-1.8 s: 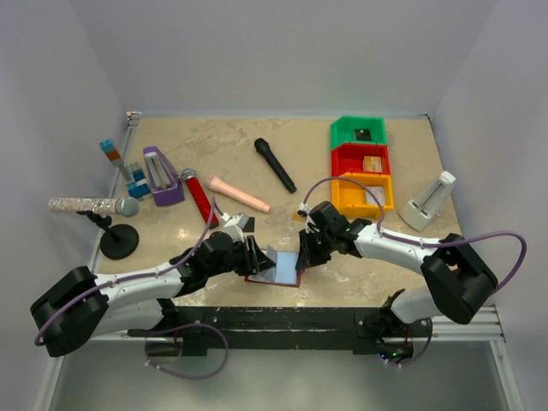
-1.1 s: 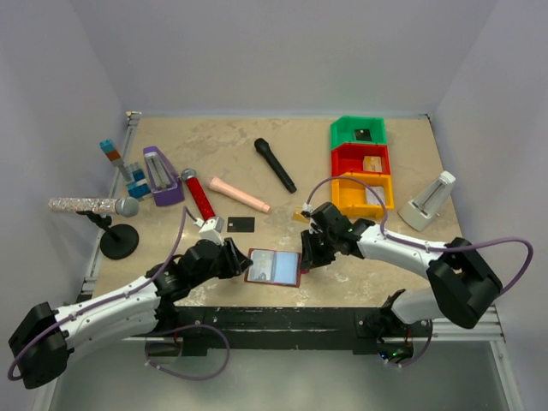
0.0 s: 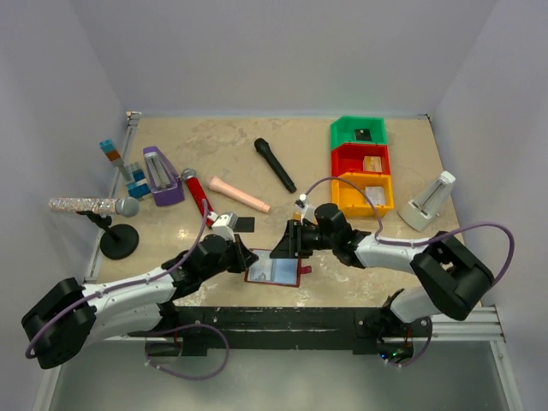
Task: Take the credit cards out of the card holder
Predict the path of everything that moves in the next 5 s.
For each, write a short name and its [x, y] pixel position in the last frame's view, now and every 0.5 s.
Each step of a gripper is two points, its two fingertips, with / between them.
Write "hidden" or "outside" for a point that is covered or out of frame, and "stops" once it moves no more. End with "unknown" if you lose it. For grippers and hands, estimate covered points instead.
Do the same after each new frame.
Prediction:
robot's left gripper: [257, 256]/[257, 256] [251, 263]/[251, 263] [250, 264]/[250, 264] [249, 264]/[249, 264] [249, 263]/[249, 263] [245, 267]/[246, 266] [248, 266]/[248, 266] stops
robot's right gripper: [270, 255]/[277, 255] [265, 263]/[272, 264] [265, 265]/[271, 266] [263, 266]/[269, 267] [263, 264]/[268, 266] [261, 263]/[266, 264] [259, 263]/[264, 265] [256, 264]/[261, 266] [256, 266]/[262, 267] [259, 268]/[264, 269] [260, 268]/[265, 269]

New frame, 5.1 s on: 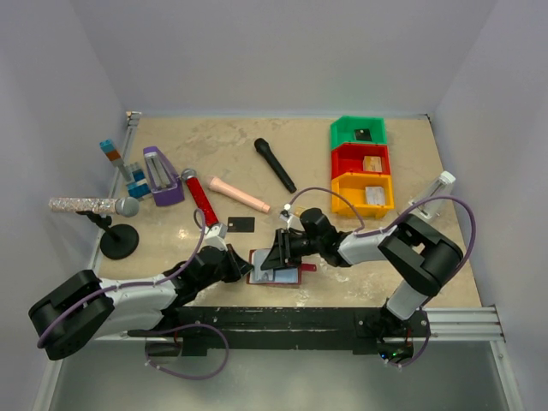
red card holder: [274, 267] [275, 267] [274, 267] [272, 266] [268, 268] [265, 269] stops
silver credit card: [265, 266] [267, 266] [270, 266] [273, 266] [277, 269] [281, 271] [284, 276] [282, 286] [281, 296] stops
robot's left gripper: [252, 265]/[252, 265] [252, 265]/[252, 265] [252, 265]/[252, 265] [249, 266]/[249, 266] [244, 268]/[244, 268] [234, 265]/[243, 264] [245, 247]/[257, 254] [264, 266]/[267, 280] [269, 272]/[271, 283] [271, 280]/[271, 286] [271, 287]/[271, 287]
robot's right gripper: [261, 268]/[266, 269] [264, 268]/[268, 269] [268, 268]/[271, 269] [272, 268]/[273, 268] [280, 270]/[280, 270] [291, 267]/[291, 267] [288, 286]/[288, 286] [290, 303]/[290, 303] [285, 298]/[285, 298] stops

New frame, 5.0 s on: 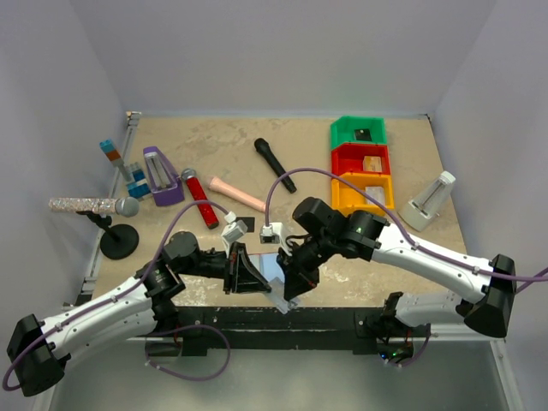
silver credit card: [281, 295] [277, 258] [271, 240] [275, 226] stops
robot's left gripper: [271, 287]/[271, 287] [267, 258]/[267, 258] [255, 238]/[255, 238] [266, 226]/[266, 226] [268, 224]/[268, 224] [269, 225]/[269, 225] [266, 230]/[270, 227] [264, 226]/[270, 222] [251, 224]/[260, 220] [236, 264]/[246, 262] [231, 270]/[239, 268]
robot's right gripper: [285, 298]/[285, 296] [298, 275]/[311, 255] [311, 268]/[327, 252] [308, 268]/[324, 253] [307, 267]/[323, 252] [306, 267]/[322, 252] [306, 267]/[322, 252] [304, 267]/[321, 252] [300, 270]/[319, 255] [291, 270]/[309, 263] [294, 267]/[304, 264]

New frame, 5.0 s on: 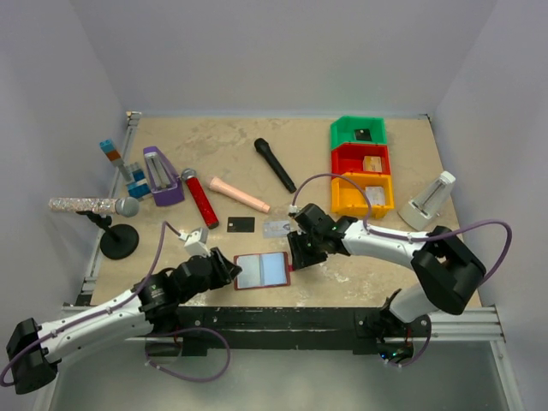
robot's left gripper: [231, 270]/[239, 268] [233, 268]/[241, 266] [237, 269]/[246, 267] [239, 269]/[248, 267] [238, 270]/[247, 268] [240, 270]/[249, 268] [248, 271]/[256, 270] [257, 271]/[264, 271] [266, 268]/[273, 268] [264, 268]/[271, 268] [253, 266]/[263, 267]
robot's right gripper: [294, 267]/[304, 264] [295, 265]/[295, 265] [294, 268]/[294, 268] [294, 270]/[294, 270] [294, 271]/[294, 271] [294, 272]/[294, 272] [294, 273]/[294, 273] [294, 274]/[294, 274] [294, 274]/[294, 274] [293, 274]/[294, 273] [288, 269]/[288, 269]

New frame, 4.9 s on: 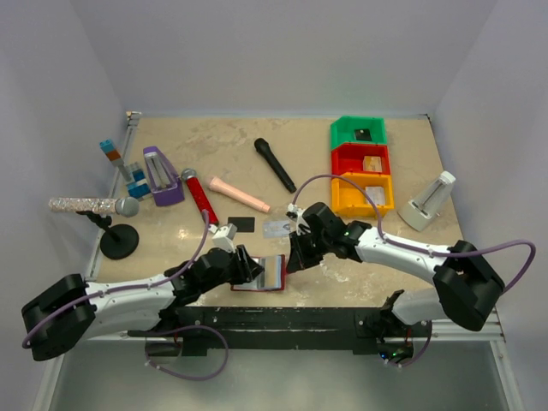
robot's left gripper: [254, 268]/[263, 268] [256, 259]/[268, 261] [260, 261]/[273, 264] [261, 262]/[274, 265] [261, 263]/[274, 266] [263, 264]/[276, 267] [264, 263]/[277, 267] [262, 264]/[274, 267] [253, 260]/[267, 263] [240, 256]/[255, 259] [244, 264]/[258, 267]

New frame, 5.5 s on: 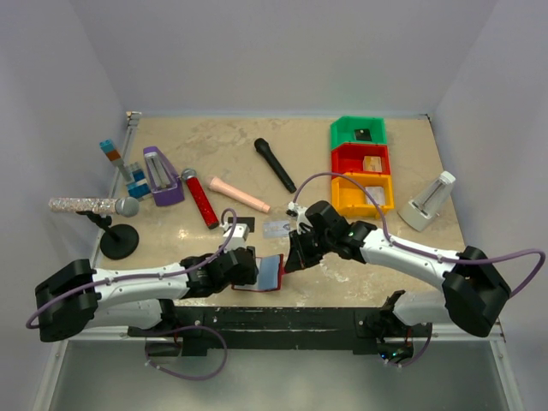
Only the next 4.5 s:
robot's left gripper: [242, 268]/[257, 270] [238, 267]/[253, 268] [236, 269]/[251, 270] [241, 270]/[256, 270] [249, 270]/[262, 271] [258, 269]/[271, 271] [266, 269]/[279, 272] [276, 268]/[288, 271] [280, 267]/[292, 272] [246, 262]/[253, 263]
robot's right gripper: [287, 269]/[287, 269] [287, 269]/[287, 269] [287, 269]/[287, 269] [287, 269]/[287, 269] [287, 270]/[287, 270] [287, 270]/[287, 270] [285, 272]/[295, 268] [289, 271]/[301, 266] [294, 273]/[306, 269] [282, 268]/[287, 266]

